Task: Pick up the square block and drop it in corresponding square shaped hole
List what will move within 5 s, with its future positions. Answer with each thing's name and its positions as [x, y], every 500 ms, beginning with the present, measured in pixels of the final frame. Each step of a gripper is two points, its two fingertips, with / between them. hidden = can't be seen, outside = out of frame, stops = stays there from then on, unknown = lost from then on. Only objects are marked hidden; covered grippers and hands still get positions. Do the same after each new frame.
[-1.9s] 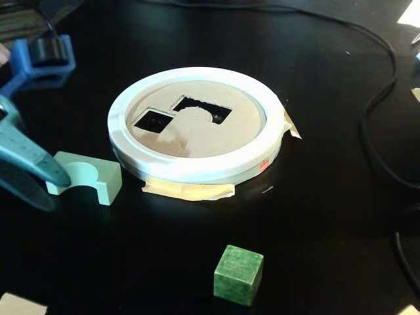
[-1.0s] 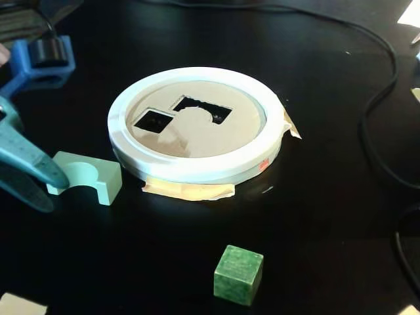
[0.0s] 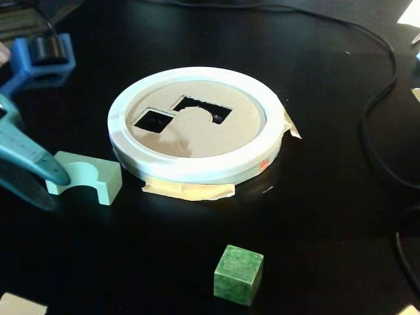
green cube block: [238, 275] [238, 275] [238, 275] [238, 275] [238, 275] [238, 275] [238, 275] [227, 271] [219, 267] [186, 175] [196, 49]
gripper: [67, 216]/[86, 197] [68, 204]/[85, 180] [71, 131]/[87, 89] [218, 179]/[285, 151] [226, 257]/[307, 260] [215, 252]/[290, 259] [208, 263]/[282, 274] [205, 275]/[248, 283] [205, 274]/[232, 278] [171, 185]/[199, 188] [185, 55]/[208, 52]

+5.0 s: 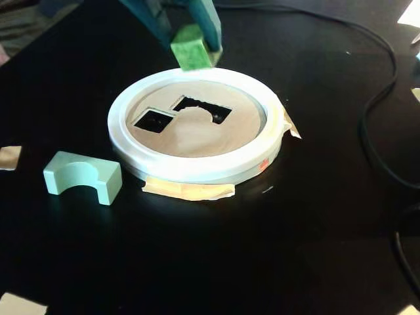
green cube block: [196, 49] [152, 83] [149, 96] [148, 105] [155, 113] [155, 113] [156, 113] [156, 113] [155, 114] stops
gripper: [185, 55]/[208, 52] [137, 84]/[158, 87] [115, 108]/[136, 112] [133, 110]/[154, 113] [132, 109]/[168, 114] [131, 106]/[173, 110] [155, 98]/[196, 97] [158, 109]/[199, 111] [149, 126]/[189, 131] [161, 126]/[201, 128] [159, 89]/[202, 89]

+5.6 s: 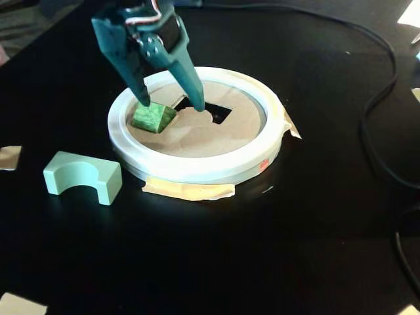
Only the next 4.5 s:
gripper: [153, 106]/[195, 109] [152, 125]/[194, 130] [167, 119]/[207, 123] [156, 132]/[195, 140] [154, 143]/[192, 152] [119, 124]/[161, 133] [32, 184]/[56, 180] [47, 229]/[63, 221] [48, 233]/[64, 226] [47, 234]/[64, 227]

